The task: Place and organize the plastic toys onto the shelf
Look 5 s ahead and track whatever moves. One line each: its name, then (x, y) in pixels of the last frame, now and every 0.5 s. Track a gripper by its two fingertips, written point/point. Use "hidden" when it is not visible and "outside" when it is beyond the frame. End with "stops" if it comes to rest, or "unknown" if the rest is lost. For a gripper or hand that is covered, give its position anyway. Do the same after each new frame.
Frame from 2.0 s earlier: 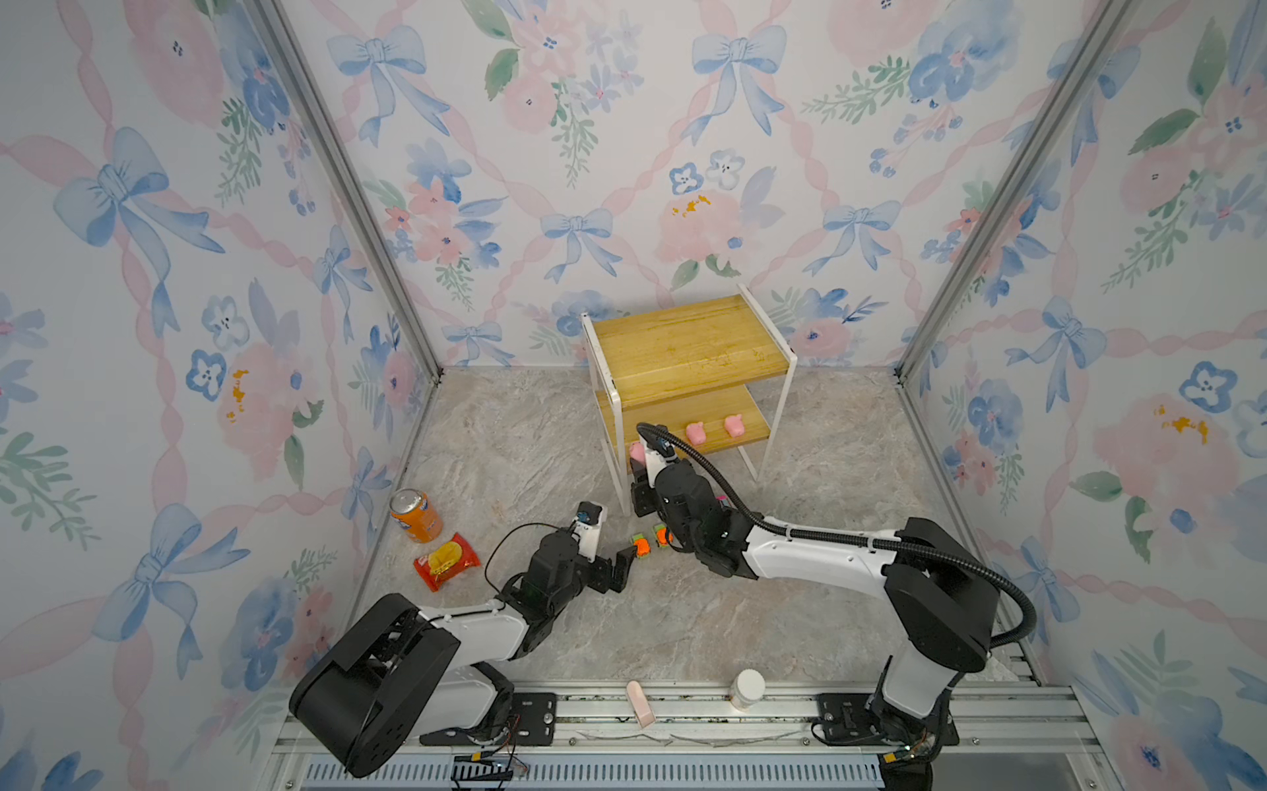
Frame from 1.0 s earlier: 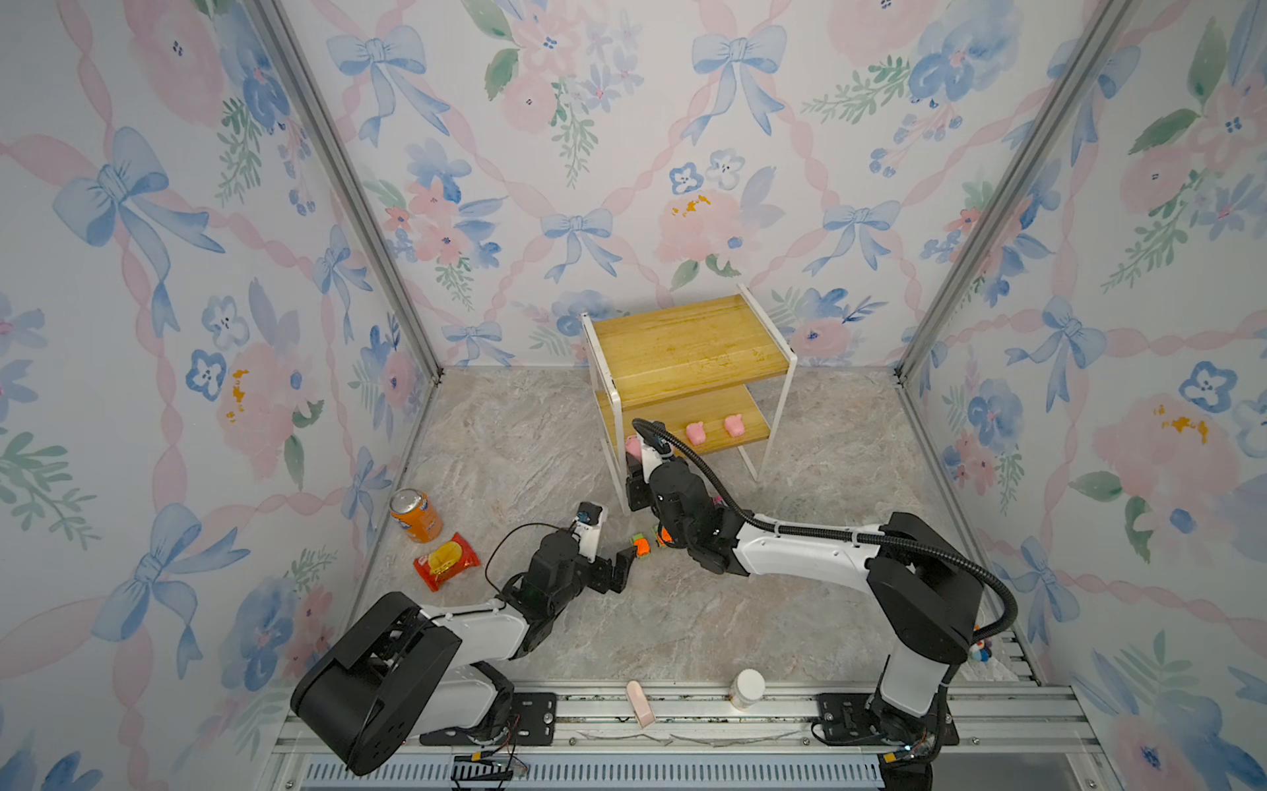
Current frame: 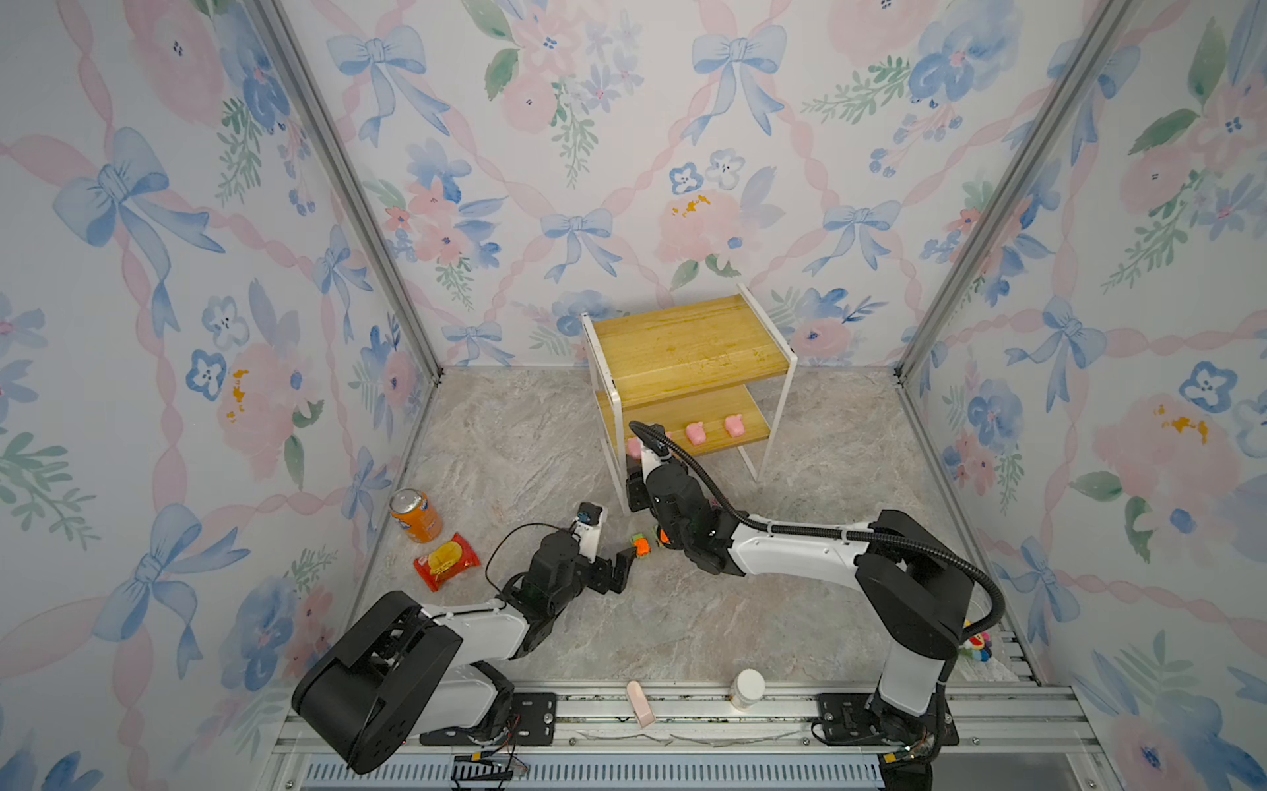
robot's right gripper: (628, 456)/(648, 450) (626, 461)/(657, 451) (640, 501)/(670, 483) (737, 511)/(766, 500) (733, 530)/(758, 520) (718, 516)/(742, 507) (714, 512)/(735, 504) (717, 513)/(734, 507) (723, 518)/(735, 514) (727, 512)/(738, 508) (724, 524)/(735, 519)

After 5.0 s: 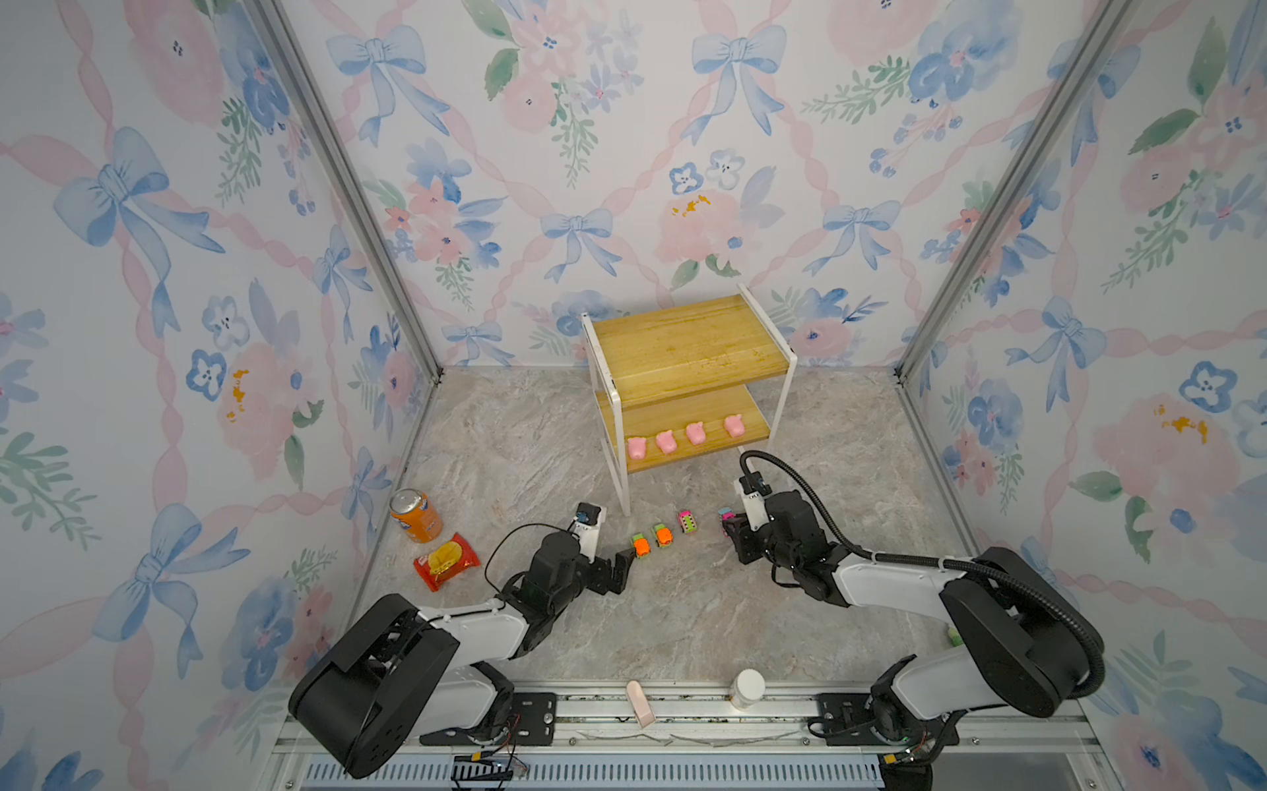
pink and teal toy truck: (729, 520) (718, 521) (712, 531) (712, 548) (715, 554) (715, 554) (715, 554) hidden hidden (726, 550) (733, 536)
robot's left gripper: (592, 535)/(634, 552) (592, 535)/(634, 552) (591, 538)/(633, 555) (592, 538)/(634, 555) (592, 540)/(634, 557) (595, 541)/(637, 559) (604, 544)/(643, 565) (605, 545)/(645, 566) (605, 545)/(645, 566) (614, 544)/(651, 569) (647, 530)/(671, 572)
robot's right gripper: (724, 524)/(735, 519) (713, 522)/(723, 517) (707, 541)/(717, 536) (707, 560)/(721, 553) (725, 569)/(753, 558) (724, 546)/(756, 534) (709, 559)/(737, 546) (705, 558)/(730, 547) (705, 551)/(718, 546) (713, 538)/(725, 534) (730, 515)/(740, 509)

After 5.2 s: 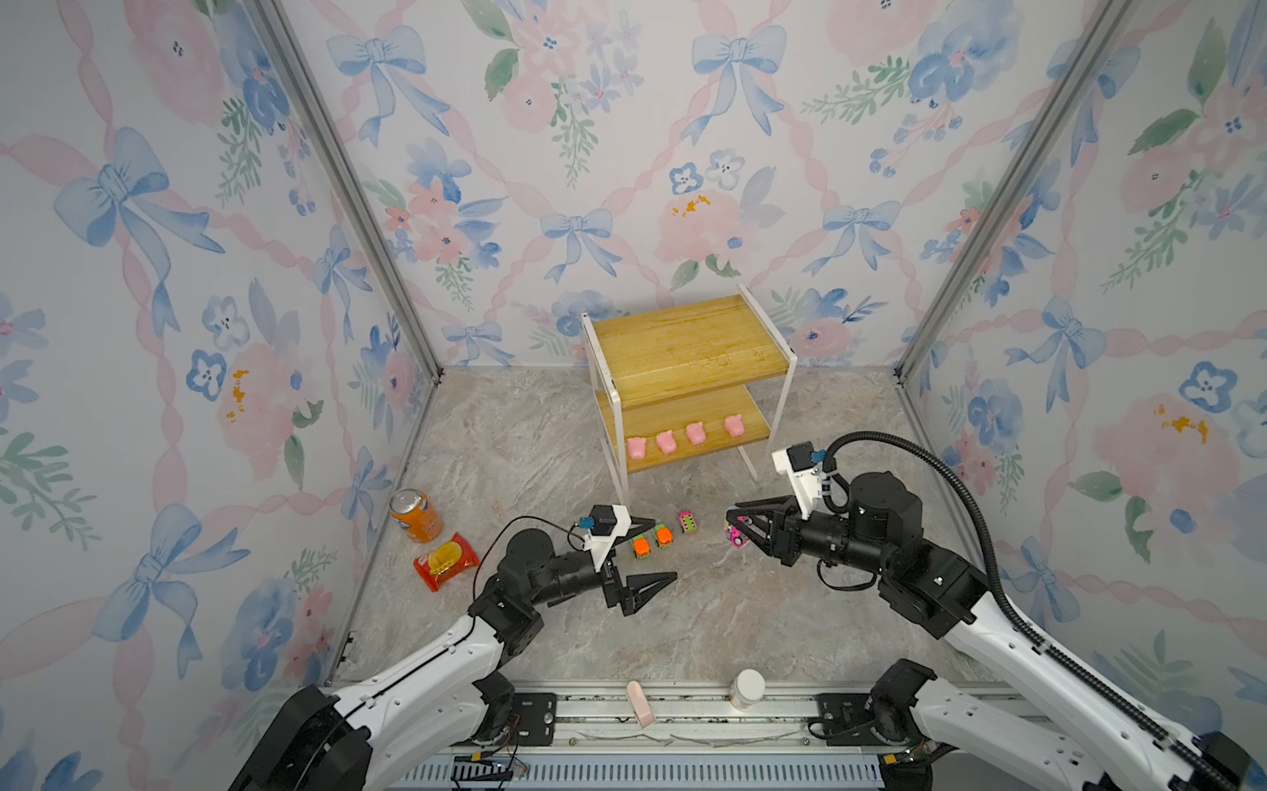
pink and teal toy truck: (737, 528) (731, 514) (723, 512) (709, 524) (698, 518) (701, 512) (704, 510) (710, 512) (717, 526) (712, 579) (728, 590)
robot's left gripper: (655, 525)/(675, 575) (687, 514)/(692, 572) (696, 501)/(695, 551) (704, 497)/(698, 540) (706, 506)/(700, 539) (706, 516)/(703, 533) (706, 518)/(705, 522) (709, 516)/(708, 521) (712, 531)/(713, 534) (700, 591)/(703, 593) (715, 593)/(718, 596)
robot's right gripper: (729, 514)/(736, 508) (723, 504)/(727, 494) (722, 508)/(721, 491) (706, 522)/(703, 504) (693, 516)/(691, 499) (693, 512)/(691, 495) (697, 503)/(697, 486) (698, 508)/(699, 480) (747, 486)/(762, 454) (768, 503)/(789, 477) (779, 509)/(801, 483)

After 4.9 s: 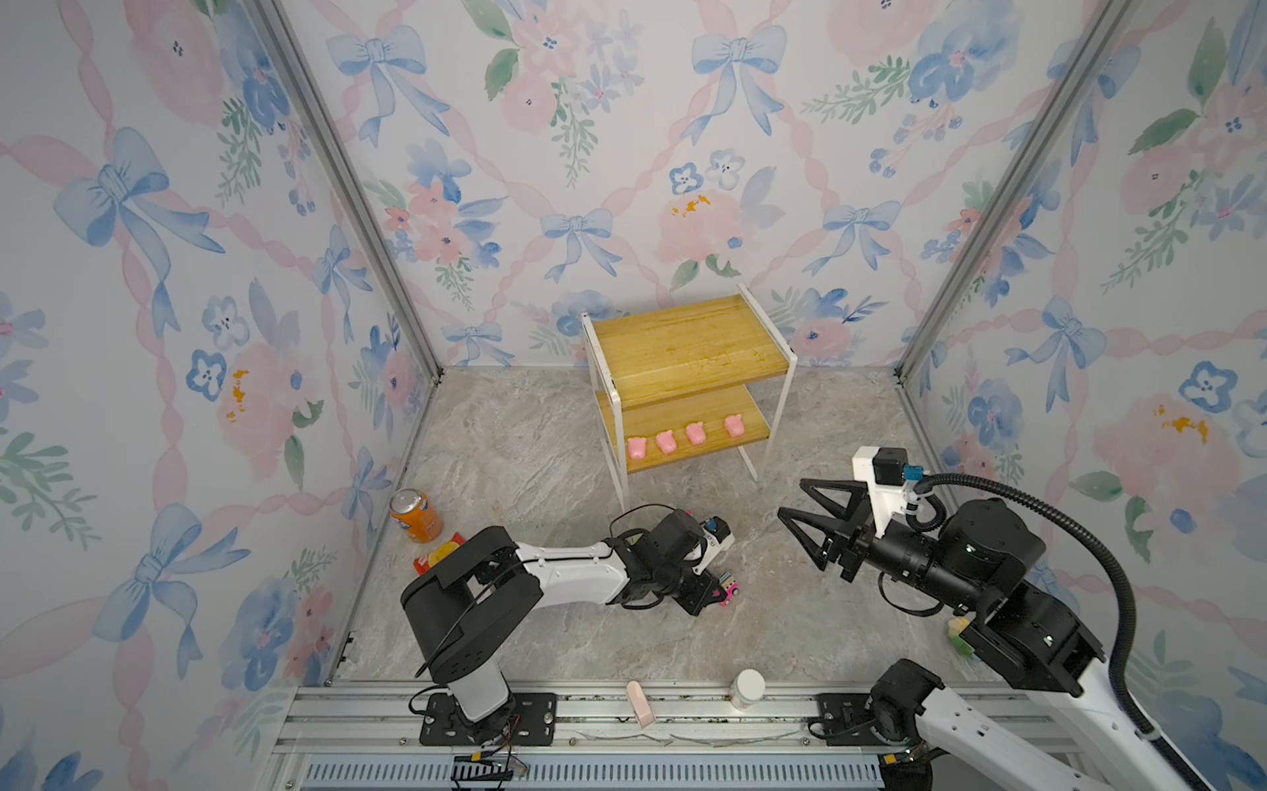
robot's left gripper: (717, 592)/(721, 595) (722, 588)/(726, 592) (710, 586)/(722, 599) (705, 586)/(719, 600) (684, 575)/(699, 589) (662, 580)/(678, 593) (653, 582)/(669, 594) stops
robot's right gripper: (777, 508)/(799, 482) (779, 521)/(803, 494) (770, 533)/(795, 504) (760, 543)/(786, 511) (754, 556)/(783, 530) (753, 578)/(764, 545) (728, 574)/(728, 573) (720, 586)/(721, 585) (724, 589)/(724, 588) (728, 597)/(728, 596) (726, 586)/(727, 585)

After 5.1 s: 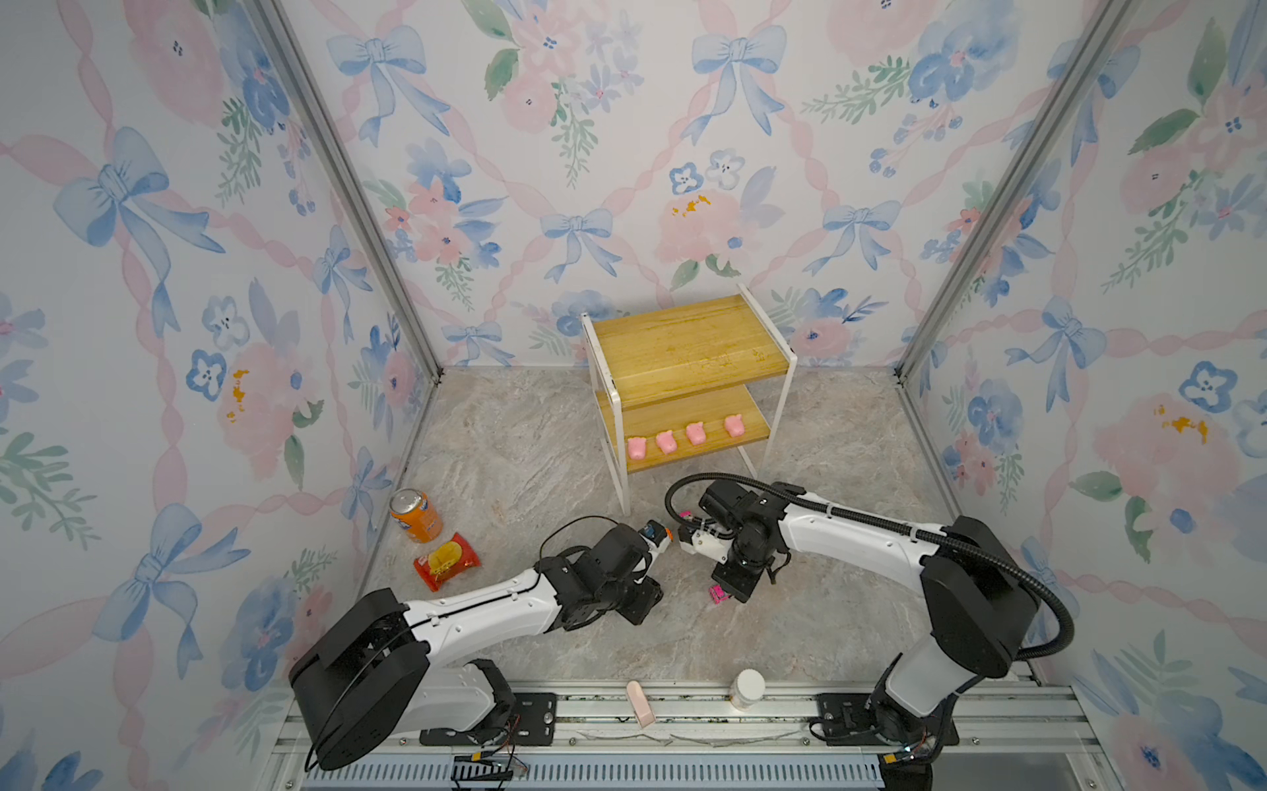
pink and teal toy truck: (725, 589) (726, 587) (731, 585) (731, 585) (731, 585) (731, 585) (731, 585) hidden (724, 580) (721, 537) (722, 441)
robot's right gripper: (725, 590)/(726, 590) (724, 589)/(728, 582) (734, 574)/(739, 551) (746, 570)/(747, 544) (747, 593)/(741, 566) (740, 593)/(733, 567) (738, 601)/(731, 577) (731, 595)/(728, 582) (727, 594)/(727, 582) (729, 558)/(732, 545) (721, 443)/(729, 430)

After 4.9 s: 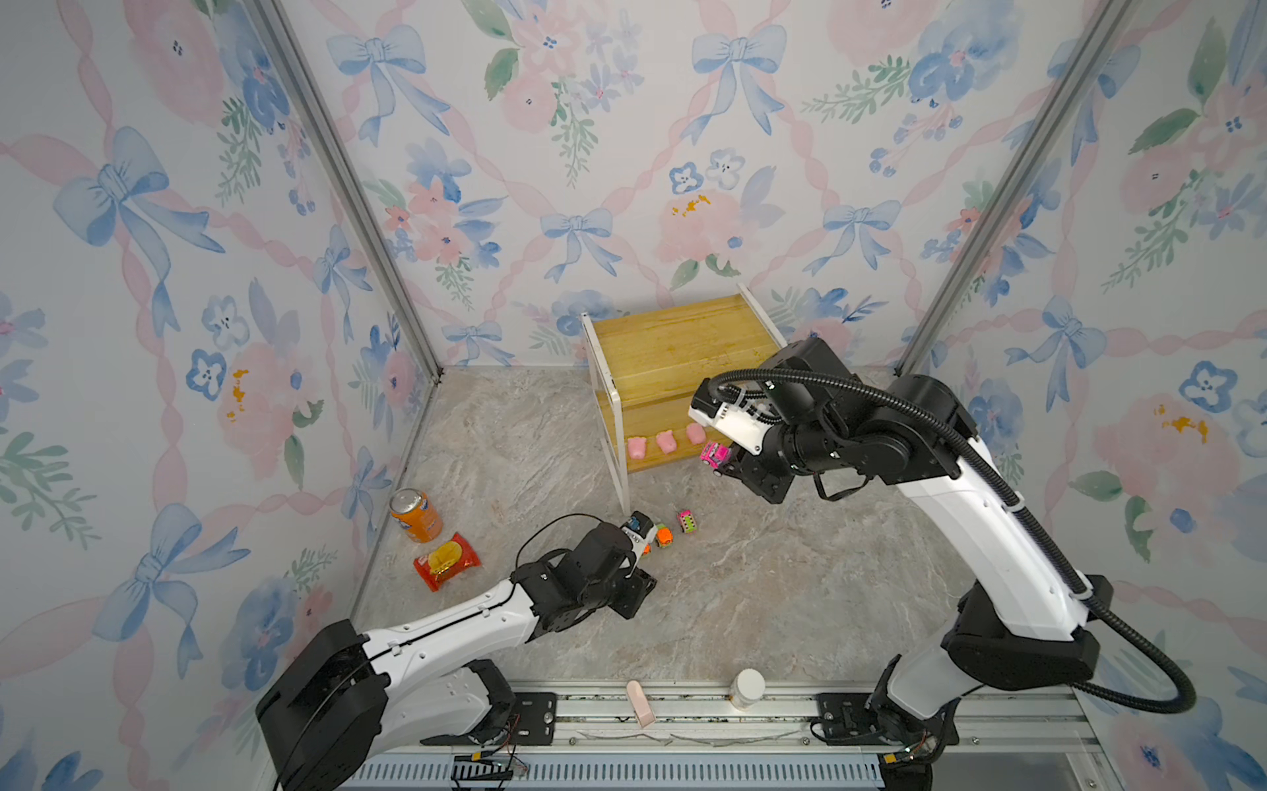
pink and teal toy truck: (717, 455) (744, 388) (763, 348) (750, 340) (748, 342) hidden hidden hidden (746, 342) stops
robot's left gripper: (637, 572)/(654, 584) (637, 567)/(654, 579) (637, 564)/(654, 576) (637, 562)/(654, 574) (636, 561)/(654, 573) (636, 562)/(654, 574) (636, 563)/(653, 575) (635, 561)/(653, 573) (628, 552)/(647, 563) (619, 545)/(641, 556) (612, 545)/(635, 556)
robot's right gripper: (724, 468)/(731, 454) (746, 398)/(758, 389) (766, 358)/(780, 351) (749, 350)/(763, 345) (748, 350)/(763, 346) (745, 352)/(760, 347) (743, 354)/(764, 348) (747, 367)/(774, 359) (761, 462)/(788, 454) (709, 527)/(734, 516) (685, 527)/(706, 515)

